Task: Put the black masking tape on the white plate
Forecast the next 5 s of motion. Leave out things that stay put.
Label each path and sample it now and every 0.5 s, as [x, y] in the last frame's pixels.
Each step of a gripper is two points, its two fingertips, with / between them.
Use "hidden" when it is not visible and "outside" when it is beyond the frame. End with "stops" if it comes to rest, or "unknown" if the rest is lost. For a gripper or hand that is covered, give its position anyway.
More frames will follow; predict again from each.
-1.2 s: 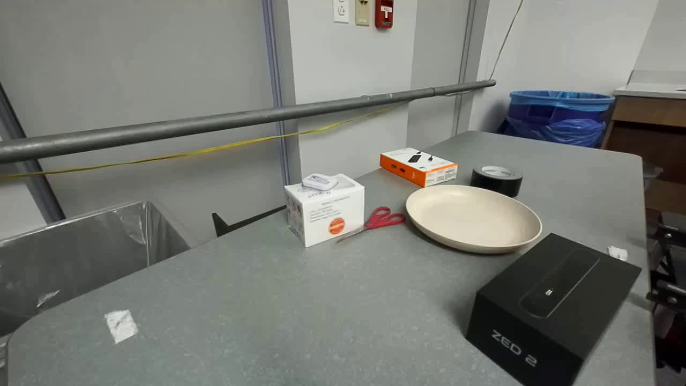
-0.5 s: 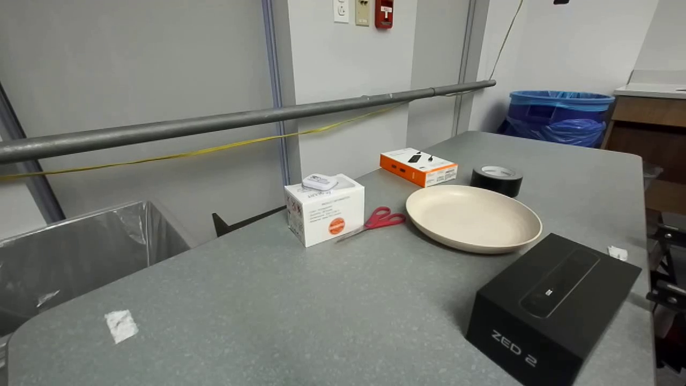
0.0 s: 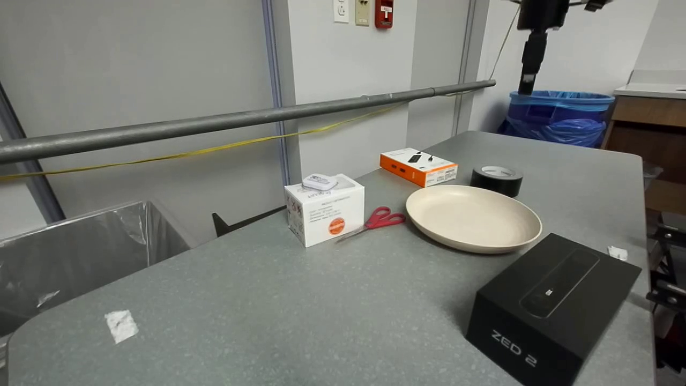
black tape roll: [496, 181] [496, 181] [496, 181] [496, 181] [496, 181] [493, 180] [487, 173] [480, 160] [479, 171] [487, 211] [479, 211]
gripper: [525, 89]/[525, 95] [522, 110]/[521, 117] [519, 127]/[515, 136] [503, 150]/[495, 161] [496, 168]/[484, 179] [490, 179]/[481, 187] [481, 180]/[477, 184] [473, 156]/[470, 159] [477, 183]/[477, 187] [491, 222]/[494, 229] [482, 221]/[486, 229]

